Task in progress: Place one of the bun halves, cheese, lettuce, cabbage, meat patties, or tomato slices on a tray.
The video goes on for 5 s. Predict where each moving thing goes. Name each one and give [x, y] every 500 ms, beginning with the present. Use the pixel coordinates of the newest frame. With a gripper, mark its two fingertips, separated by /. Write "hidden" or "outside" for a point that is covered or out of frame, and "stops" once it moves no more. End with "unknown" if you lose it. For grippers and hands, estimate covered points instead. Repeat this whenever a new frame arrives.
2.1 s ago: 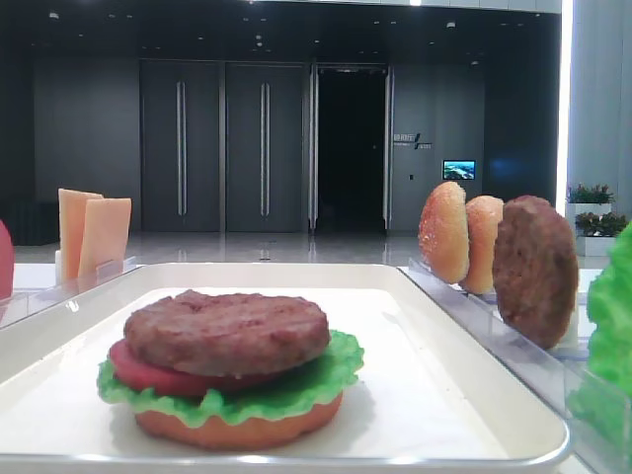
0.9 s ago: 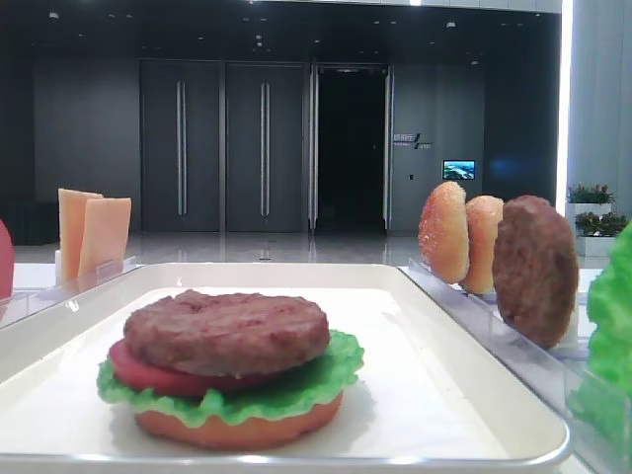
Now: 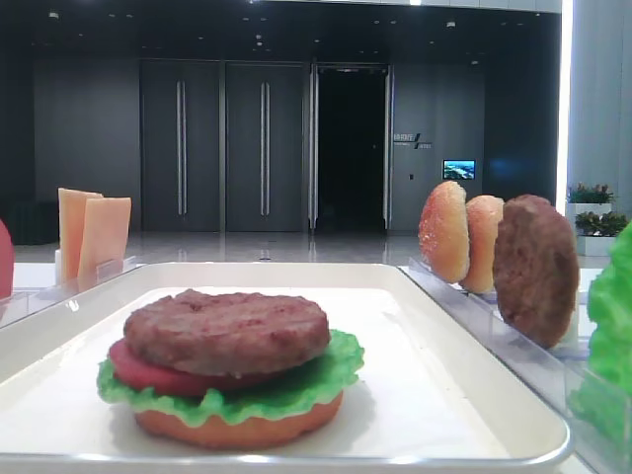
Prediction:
black two-finger gripper: outside outside outside outside outside outside [6, 163]/[66, 162] [44, 156]/[105, 154] [77, 157]/[138, 153] [82, 192]/[142, 190] [84, 207]/[143, 205]

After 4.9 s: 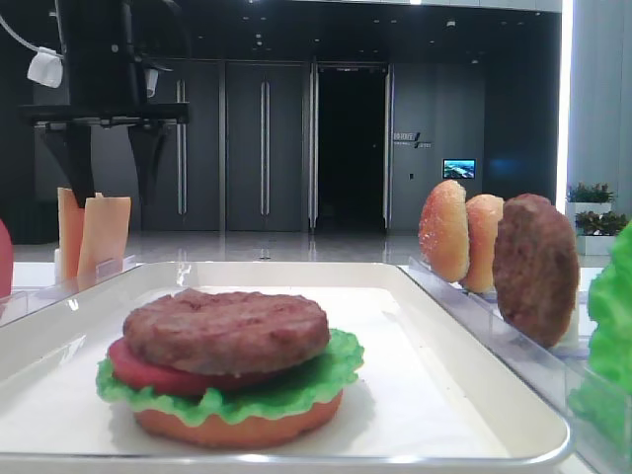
orange cheese slice: [103, 244] [103, 243] [102, 243] [101, 242] [84, 214] [63, 173] [81, 136] [130, 146] [214, 137] [274, 129] [283, 131]
black two-finger gripper: [86, 206]/[146, 203] [75, 208]/[129, 210] [83, 207]/[120, 209] [97, 204]/[110, 208] [84, 174]/[95, 176] [60, 129]/[73, 132] [69, 87]/[84, 89] [116, 88]/[132, 89] [195, 77]/[211, 76] [252, 66]/[268, 63] [253, 62]/[270, 59]

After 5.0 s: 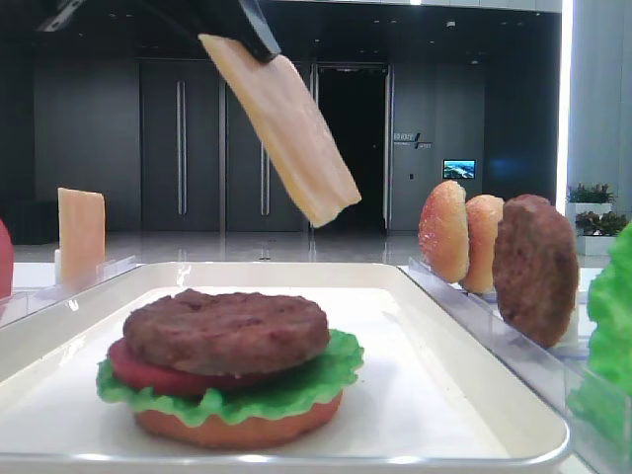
orange cheese slice: [283, 131] [248, 155] [257, 173] [249, 188] [248, 188] [248, 188] [248, 188] [248, 188] [248, 187] [247, 187] [243, 191]
black two-finger gripper: [253, 62]/[271, 58] [213, 76]/[234, 70] [218, 96]/[238, 88] [209, 111]/[230, 103] [209, 111]/[230, 103] [209, 111]/[230, 104] [209, 111]/[230, 104] [209, 111]/[230, 104] [209, 111]/[230, 104] [209, 111]/[229, 104] [204, 117]/[225, 109]

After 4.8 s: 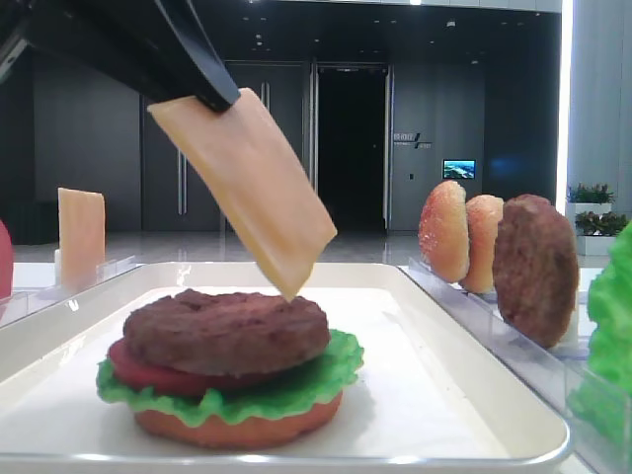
orange cheese slice: [247, 187] [239, 196] [231, 206] [239, 200] [273, 200] [234, 251] [224, 257] [205, 272] [202, 295] [200, 307] [200, 307]
black two-finger gripper: [208, 112]/[229, 104] [200, 123]/[221, 115] [191, 135]/[212, 126] [196, 130]/[217, 120] [225, 131]/[247, 120] [183, 185]/[203, 172] [170, 197]/[194, 183] [138, 225]/[183, 194] [139, 219]/[204, 168] [153, 192]/[228, 131] [164, 148]/[231, 101]

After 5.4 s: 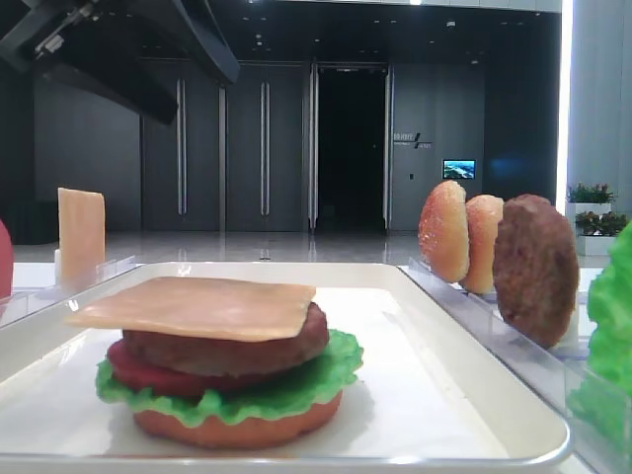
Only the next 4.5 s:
black two-finger gripper: [172, 117]/[233, 79] [163, 109]/[225, 76] [156, 110]/[215, 84] outside outside outside outside outside outside outside

